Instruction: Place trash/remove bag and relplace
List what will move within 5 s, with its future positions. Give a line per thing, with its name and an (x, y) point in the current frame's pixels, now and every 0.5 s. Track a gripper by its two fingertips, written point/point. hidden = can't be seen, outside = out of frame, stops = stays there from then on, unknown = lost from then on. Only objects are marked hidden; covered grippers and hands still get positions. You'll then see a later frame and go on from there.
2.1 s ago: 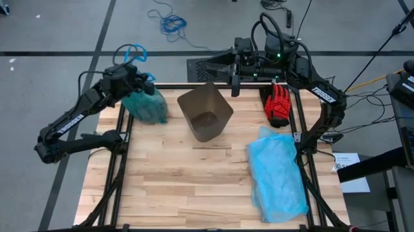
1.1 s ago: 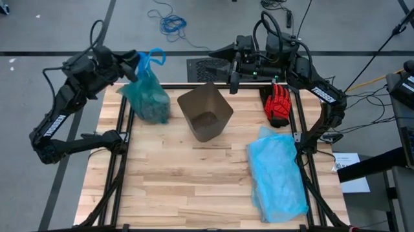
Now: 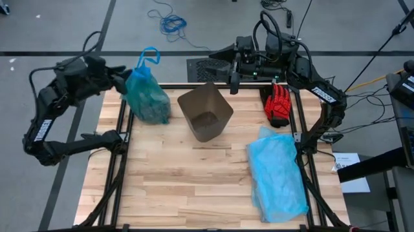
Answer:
filled green trash bag with blue ties: (148, 97) (148, 98) (149, 102) (149, 104) (154, 102) (159, 101) (157, 102) stops
robot's left gripper: (130, 68)/(136, 71) (145, 86)/(145, 86) (151, 98)/(151, 98) (151, 108)/(151, 108) (165, 102)/(166, 102) (167, 89)/(169, 90) (155, 100)/(155, 100) (154, 106)/(154, 106) (152, 90)/(152, 90) (143, 75)/(146, 76) (138, 72)/(141, 73)
robot's right gripper: (205, 67)/(209, 56) (208, 58)/(209, 55) (209, 56)/(209, 56) (210, 59)/(210, 59) (210, 61)/(210, 61) (210, 62)/(210, 62) (210, 62)/(210, 62) (211, 67)/(211, 67) (210, 68)/(211, 66) (221, 87)/(223, 84) (214, 96)/(220, 91)

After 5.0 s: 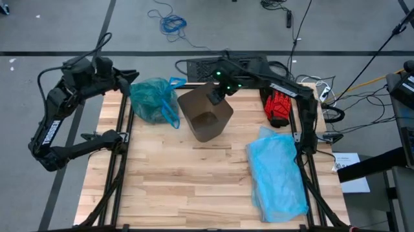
brown translucent trash bin: (206, 112) (206, 112) (208, 124) (205, 140) (202, 155) (202, 156) (202, 157) (202, 157) (202, 157) (198, 157) (193, 157)
robot's left gripper: (138, 72)/(141, 73) (134, 77)/(137, 78) (133, 79)/(136, 81) (132, 82)/(135, 84) (132, 82)/(135, 84) (133, 85)/(135, 87) (133, 85)/(135, 87) (137, 99)/(138, 101) (138, 119)/(138, 119) (142, 125)/(142, 125) (145, 109)/(145, 109)
robot's right gripper: (214, 96)/(220, 91) (216, 100)/(221, 96) (223, 111)/(223, 111) (222, 133)/(222, 133) (223, 149)/(223, 149) (217, 144)/(226, 143) (215, 133)/(224, 132) (230, 144)/(231, 143) (230, 161)/(230, 161) (218, 165)/(218, 165) (236, 156)/(236, 156)

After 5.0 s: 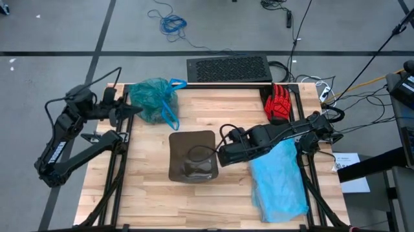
empty light blue trash bag: (277, 175) (277, 175) (277, 175) (277, 175) (277, 175) (276, 176) (272, 179) (254, 183) (236, 164) (215, 134) (204, 126)
robot's left gripper: (145, 109)/(145, 109) (145, 107)/(145, 107) (145, 106)/(145, 108) (145, 106)/(145, 107) (145, 106)/(145, 107) (145, 106)/(145, 107) (145, 106)/(145, 107) (143, 103)/(142, 106) (135, 99)/(133, 102) (127, 92)/(126, 95) (132, 88)/(131, 91)
robot's right gripper: (236, 156)/(236, 156) (250, 167)/(255, 166) (246, 171)/(259, 169) (238, 172)/(250, 171) (255, 185)/(267, 182) (253, 192)/(265, 190) (259, 191)/(266, 190) (249, 193)/(249, 193) (230, 150)/(230, 150) (215, 113)/(215, 113) (215, 104)/(215, 104)

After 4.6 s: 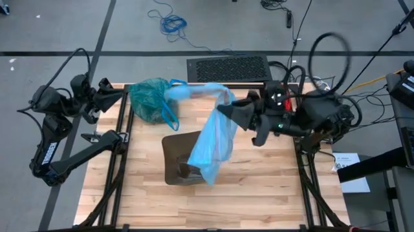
empty light blue trash bag: (210, 128) (202, 125) (193, 123) (185, 121) (185, 128) (185, 120) (187, 113) (188, 106) (189, 107) (190, 109) (191, 111)
robot's left gripper: (129, 91)/(127, 94) (134, 85)/(133, 88) (141, 88)/(140, 90) (114, 95)/(112, 99) (104, 83)/(99, 89) (101, 79)/(99, 88) (128, 63)/(129, 71) (143, 59)/(144, 68) (167, 52)/(167, 59) (160, 54)/(159, 62) (172, 59)/(172, 66)
robot's right gripper: (217, 107)/(217, 107) (213, 108)/(213, 108) (198, 105)/(198, 105) (187, 85)/(187, 85) (179, 97)/(179, 97) (177, 81)/(177, 81) (179, 67)/(179, 67) (180, 58)/(180, 58) (179, 62)/(179, 62) (178, 66)/(178, 66) (178, 66)/(178, 66)

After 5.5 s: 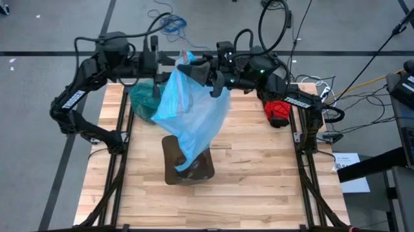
empty light blue trash bag: (191, 111) (191, 116) (192, 122) (192, 122) (187, 123) (183, 128) (187, 135) (180, 140) (174, 146) (161, 145) (159, 146)
robot's left gripper: (184, 65)/(185, 73) (158, 54)/(158, 54) (136, 66)/(136, 68) (167, 74)/(166, 87) (167, 78)/(167, 79) (141, 86)/(141, 86) (159, 94)/(159, 94) (146, 98)/(146, 98) (144, 98)/(144, 98) (139, 102)/(139, 102) (132, 99)/(132, 99)
robot's right gripper: (178, 66)/(178, 66) (178, 80)/(177, 79) (177, 92)/(175, 89) (177, 88)/(175, 85) (177, 87)/(175, 84) (176, 94)/(175, 91) (175, 113)/(177, 110) (205, 125)/(209, 124) (183, 156)/(183, 156) (178, 151)/(178, 151) (197, 175)/(197, 175)

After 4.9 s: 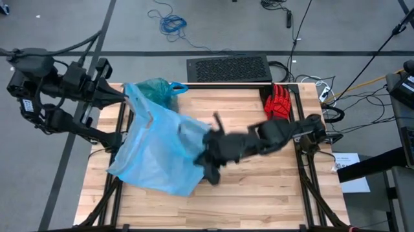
brown translucent trash bin: (188, 159) (188, 159) (185, 161) (182, 162) stops
empty light blue trash bag: (160, 148) (158, 138) (155, 139) (155, 143) (154, 143) (154, 150) stops
robot's right gripper: (193, 163)/(194, 162) (187, 166)/(187, 166) (180, 174)/(180, 174) (219, 132)/(219, 132) (187, 136)/(187, 136) (179, 155)/(179, 155) (170, 157)/(170, 157) (214, 125)/(214, 125) (178, 131)/(178, 131) (194, 122)/(194, 122) (182, 115)/(182, 115)

